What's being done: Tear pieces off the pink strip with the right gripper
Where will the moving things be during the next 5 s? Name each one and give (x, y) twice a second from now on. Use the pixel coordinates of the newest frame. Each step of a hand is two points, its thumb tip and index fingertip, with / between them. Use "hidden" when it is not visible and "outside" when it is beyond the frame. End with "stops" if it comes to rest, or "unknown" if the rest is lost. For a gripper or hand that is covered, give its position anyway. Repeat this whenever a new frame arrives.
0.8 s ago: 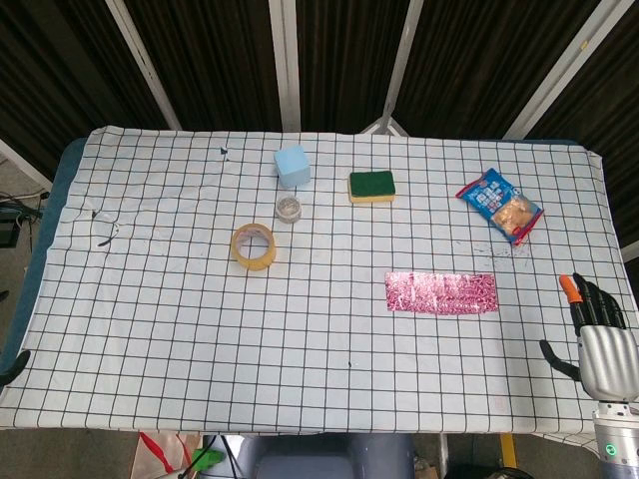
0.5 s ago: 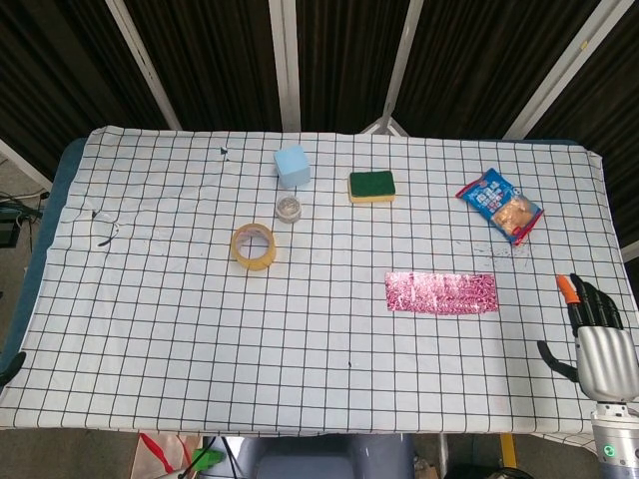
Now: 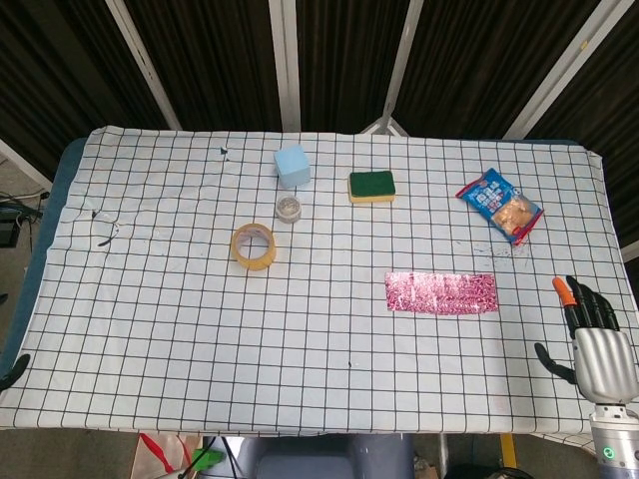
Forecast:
pink patterned card: (398, 291) (398, 291) (398, 291) (398, 291) (398, 291) (398, 291) (398, 291) (398, 291) (399, 292) (396, 302) (395, 317)
left robot hand: (27, 355)/(5, 295) (31, 355)/(11, 295) (30, 353)/(10, 293) (29, 352)/(8, 292) (33, 351)/(14, 291) (32, 350)/(13, 290) (33, 350)/(14, 290) (34, 350)/(16, 290) stops
right robot hand: (537, 344)/(556, 279) (521, 340)/(536, 275) (491, 320)/(486, 269) (456, 313)/(439, 280) (432, 315)/(414, 289) (413, 310)/(396, 287) (408, 311)/(394, 290) (405, 311)/(392, 291) (409, 311)/(396, 291) (405, 318)/(392, 300) (408, 331)/(392, 313)

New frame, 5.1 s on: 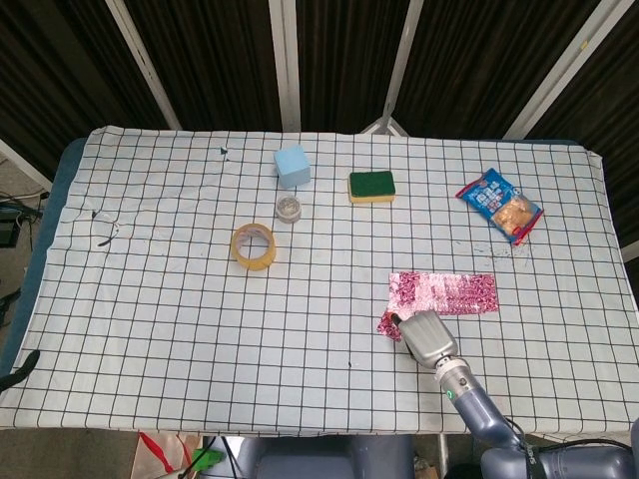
pink patterned card: (395, 320) (398, 337) stops
pink patterned card: (402, 292) (402, 292) (402, 292) (402, 292) (402, 292) (402, 292) (394, 295) (381, 297) stops
left robot hand: (37, 351)/(20, 291) (34, 351)/(16, 291) (31, 351)/(13, 291) (28, 351)/(8, 291) (25, 350)/(3, 290) (24, 349)/(0, 290) (24, 349)/(0, 290) (24, 349)/(0, 290) (23, 349)/(0, 290) (24, 348)/(0, 289) (16, 352)/(0, 293)
right robot hand: (408, 333)/(392, 316) (412, 349)/(396, 331) (412, 344)/(394, 323) (413, 324)/(398, 303) (413, 312)/(399, 290) (409, 312)/(396, 291) (399, 314)/(385, 294) (384, 315)/(369, 295) (373, 313)/(356, 292) (407, 305)/(385, 260) (485, 351)/(481, 295)

